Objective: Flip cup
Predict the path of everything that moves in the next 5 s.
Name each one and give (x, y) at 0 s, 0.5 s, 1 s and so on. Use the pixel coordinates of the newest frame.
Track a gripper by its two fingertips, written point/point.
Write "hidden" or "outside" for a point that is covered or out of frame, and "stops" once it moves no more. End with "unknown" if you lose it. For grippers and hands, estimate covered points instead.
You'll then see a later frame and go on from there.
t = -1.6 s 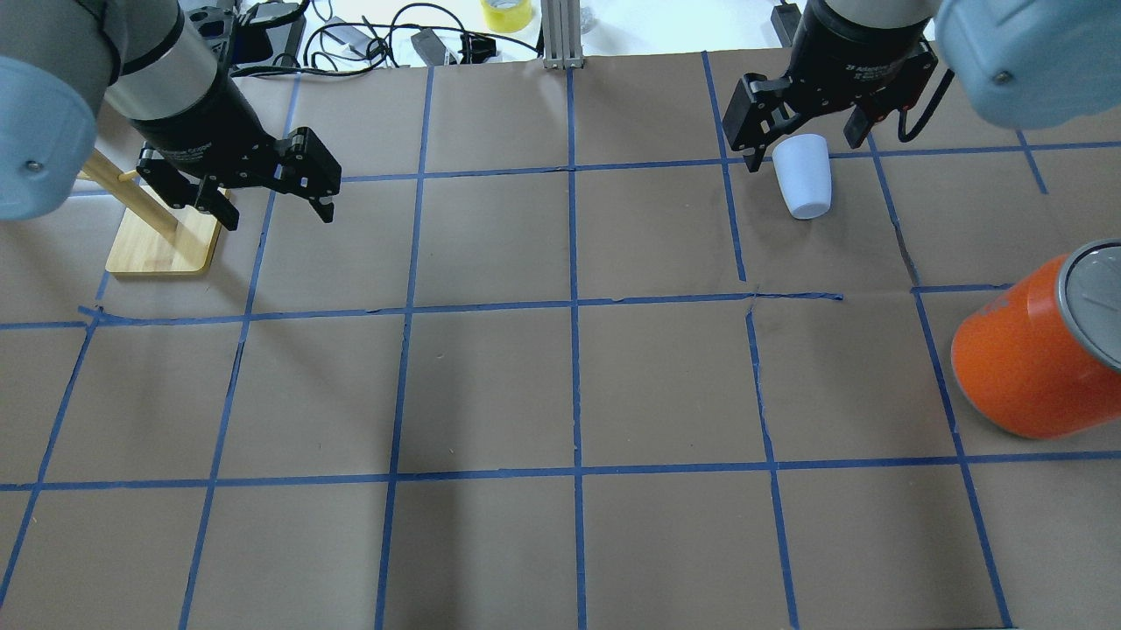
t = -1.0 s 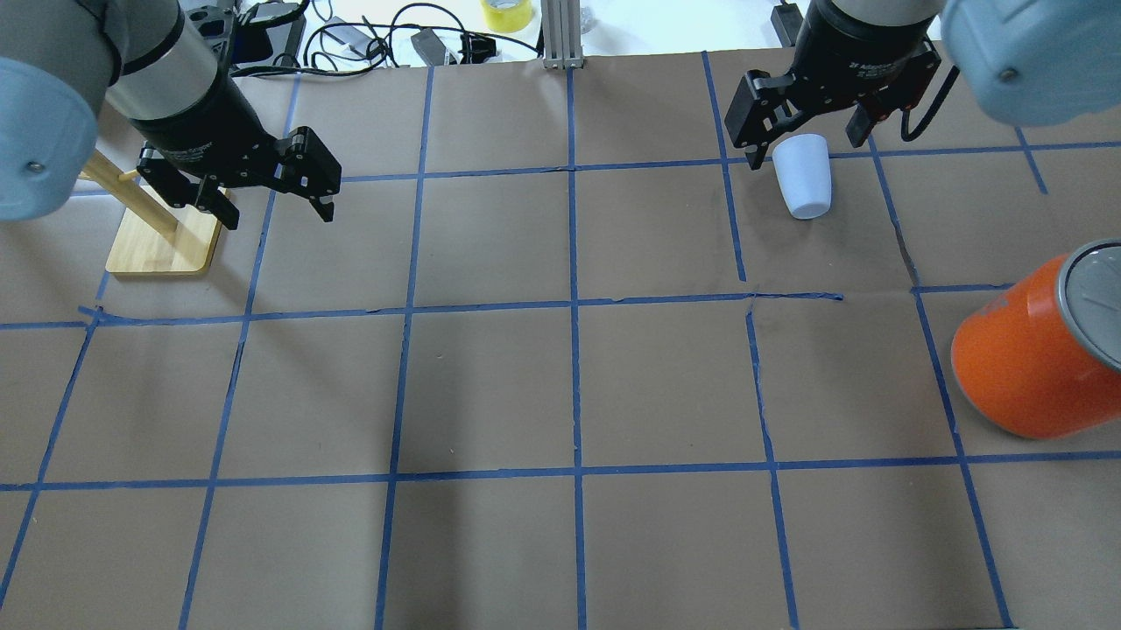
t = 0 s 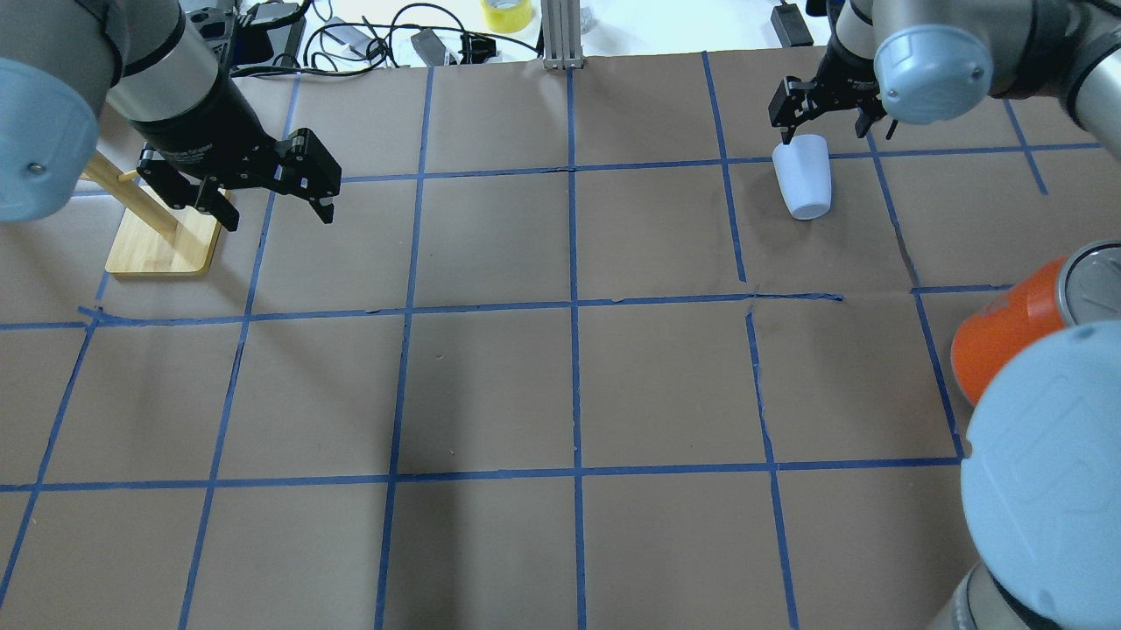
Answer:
pale blue cup: (802, 177) (802, 177) (802, 177) (802, 177) (793, 176) (732, 172) (666, 177) (583, 227) hidden hidden hidden
robot's left gripper: (240, 223)/(327, 215) (238, 223)/(325, 215) (235, 225)/(322, 216) (227, 222)/(314, 213) (215, 219)/(303, 209) (213, 219)/(300, 208) (205, 218)/(292, 206) (190, 218)/(277, 204) stops
robot's right gripper: (790, 136)/(859, 130) (788, 156)/(848, 151) (783, 159)/(842, 155) (778, 159)/(835, 156) (777, 162)/(831, 159) (756, 141)/(807, 135) (617, 170)/(666, 150) (519, 242)/(561, 209) (502, 297)/(525, 251) (509, 303)/(514, 253) (510, 306)/(510, 257)

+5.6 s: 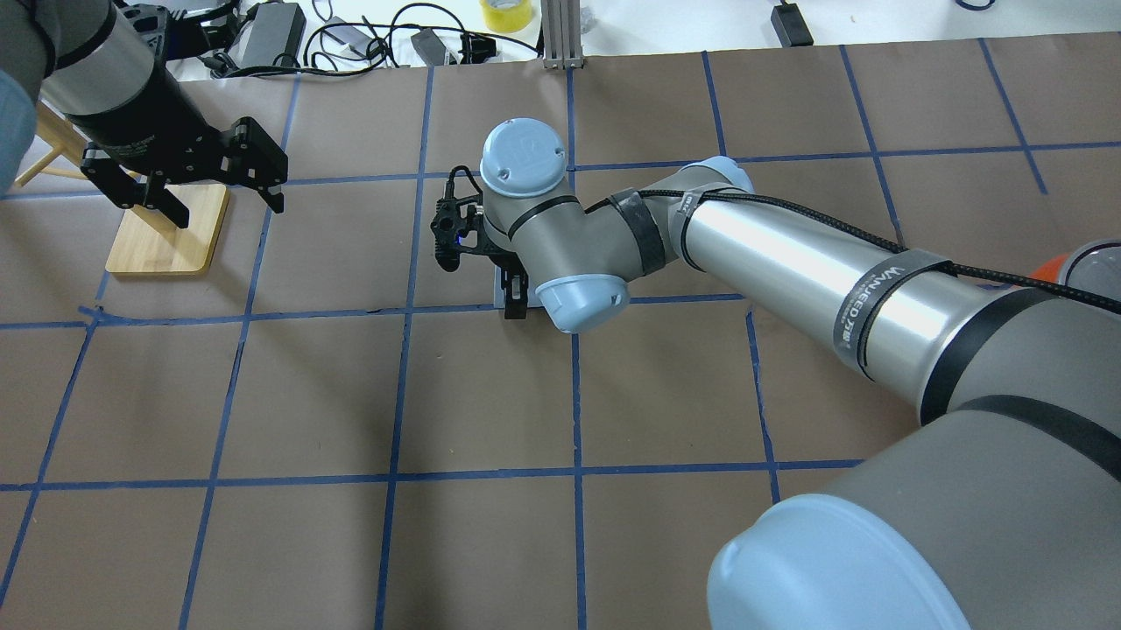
pale blue cup: (531, 282) (531, 282) (531, 282) (531, 282) (531, 282) (531, 282) (531, 282) (526, 274) (518, 263) (438, 214) (363, 190)
robot's left gripper: (191, 220)/(278, 206) (191, 221)/(277, 206) (210, 221)/(292, 206) (329, 217)/(391, 194) (428, 231)/(479, 207) (478, 264)/(526, 239) (493, 281)/(539, 259) (516, 276)/(536, 265) (514, 224)/(517, 222) (457, 190)/(460, 189) (362, 164)/(365, 164)
robot's right gripper: (514, 305)/(514, 249) (524, 294)/(524, 236) (558, 242)/(565, 179) (654, 200)/(673, 128) (727, 210)/(757, 138) (766, 194)/(825, 129) (764, 180)/(847, 138) (765, 172)/(861, 155) stops

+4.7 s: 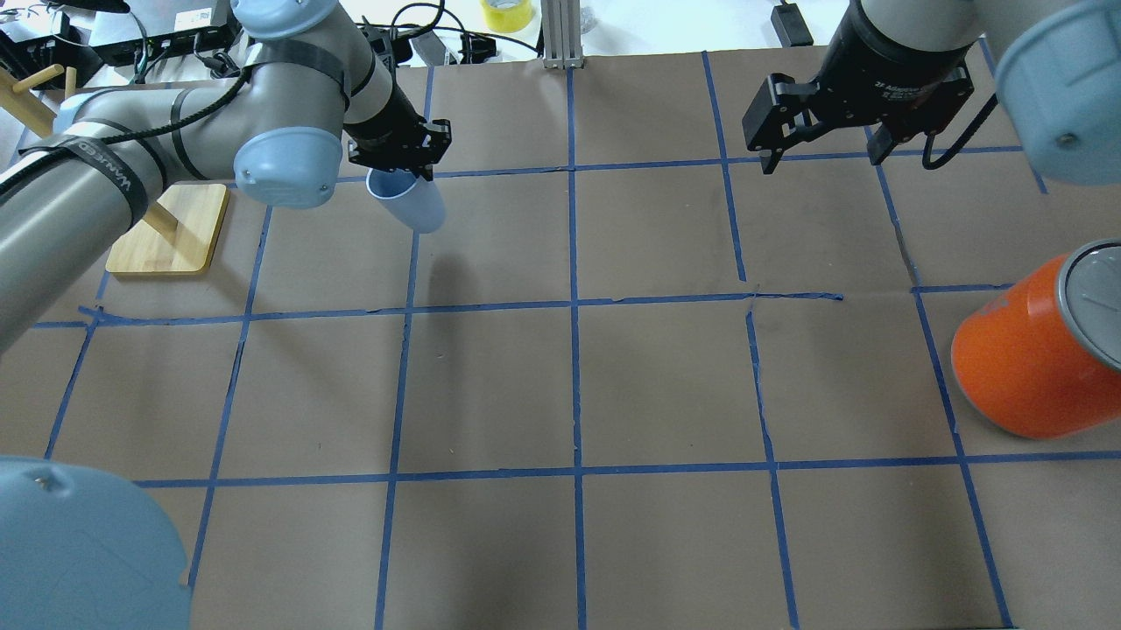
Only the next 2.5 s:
pale blue cup: (406, 198) (341, 187) (338, 198) stops
robot's left gripper: (423, 175)/(426, 174) (350, 169)/(353, 169) (350, 183)/(353, 183) (325, 181)/(362, 179) (271, 165)/(345, 161) (228, 174)/(314, 170)

